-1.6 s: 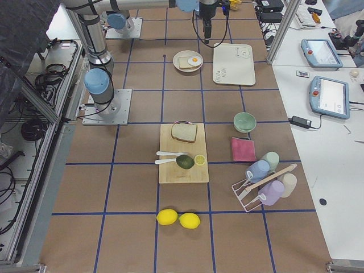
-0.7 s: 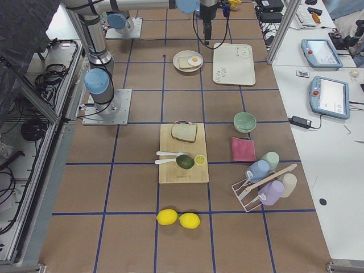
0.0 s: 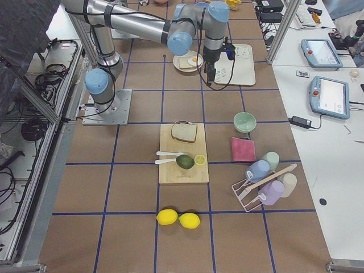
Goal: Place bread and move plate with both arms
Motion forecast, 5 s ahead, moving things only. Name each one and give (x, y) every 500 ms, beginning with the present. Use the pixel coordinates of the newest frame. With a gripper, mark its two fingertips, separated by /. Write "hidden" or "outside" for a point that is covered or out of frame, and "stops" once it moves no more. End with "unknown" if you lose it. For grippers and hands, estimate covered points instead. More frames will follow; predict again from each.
bread slice: (184, 133) (184, 133) (184, 133) (184, 133) (184, 133) (184, 133) (184, 133) (185, 132) (187, 124) (190, 98) (191, 80)
left gripper: (209, 86)/(210, 81) (200, 103)/(201, 97) (190, 120)/(191, 114) (187, 125)/(188, 119) (185, 126)/(187, 121) (184, 126)/(185, 122) (184, 126)/(185, 124) (185, 124)/(186, 122) (187, 115)/(187, 113) (189, 89)/(190, 87) (190, 71)/(190, 69)

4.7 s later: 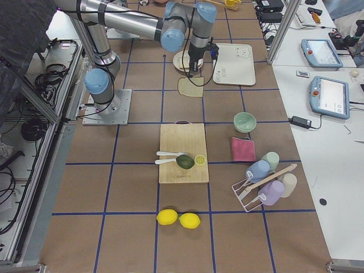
bread slice: (191, 87) (191, 75) (190, 64) (190, 54) (191, 56) stops
left gripper: (191, 77)/(191, 76) (189, 66)/(190, 65) (188, 55)/(188, 54) (187, 47)/(187, 45) (188, 50)/(188, 48) (193, 49)/(193, 46) (200, 49)/(200, 45) (212, 53)/(212, 49) (214, 48)/(215, 44) (213, 45)/(213, 41) (211, 42)/(212, 38)

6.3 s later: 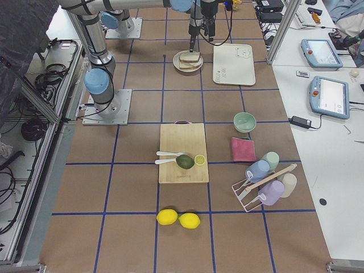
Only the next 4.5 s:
bread slice: (190, 57) (192, 57) (194, 56) (199, 54) (211, 49) (220, 51) (228, 56) (234, 60) stops
cream plate with bread and egg: (188, 61) (190, 60) (192, 60) (198, 57) (210, 52) (219, 54) (227, 60) (234, 64) stops
right gripper: (191, 52)/(191, 49) (193, 51)/(193, 48) (194, 50)/(194, 47) (199, 47)/(199, 45) (210, 42)/(210, 40) (218, 44)/(218, 41) (226, 49)/(226, 46) (233, 51)/(233, 47) (231, 34)/(231, 31) (229, 24)/(229, 21)

